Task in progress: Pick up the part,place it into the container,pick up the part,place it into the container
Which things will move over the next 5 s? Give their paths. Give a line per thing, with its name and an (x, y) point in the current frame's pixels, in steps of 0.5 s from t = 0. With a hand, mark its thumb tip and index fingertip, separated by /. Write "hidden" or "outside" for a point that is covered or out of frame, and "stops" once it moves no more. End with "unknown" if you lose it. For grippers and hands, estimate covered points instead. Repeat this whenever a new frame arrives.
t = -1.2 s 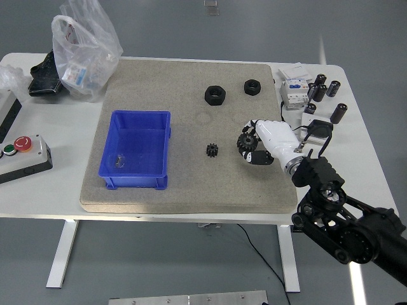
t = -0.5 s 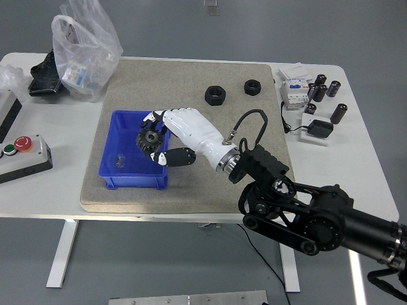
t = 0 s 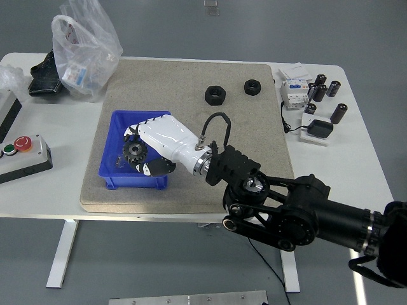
small black gear: hidden hidden hidden (212, 150) (212, 151) (209, 150) (181, 139) (134, 143) (127, 157) (117, 172) (117, 172)
white five-fingered robot hand: (135, 166)/(125, 140) (142, 167)/(132, 142) (174, 143)/(165, 121) (204, 152)/(200, 128) (208, 162)/(206, 139) (208, 158)/(205, 146) (181, 148)/(175, 134) (137, 153)/(127, 136) (139, 153)/(127, 136) (152, 137)/(140, 118) (189, 118)/(190, 90)

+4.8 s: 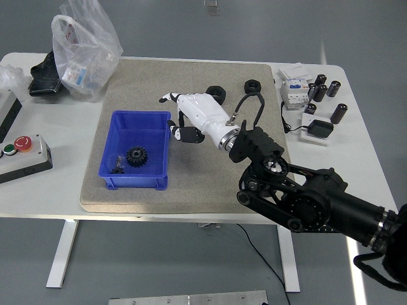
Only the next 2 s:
white five-fingered robot hand: (169, 122)/(160, 101) (220, 112)/(236, 72) (267, 106)/(291, 77) (288, 106)/(309, 84) (302, 103)/(317, 85)

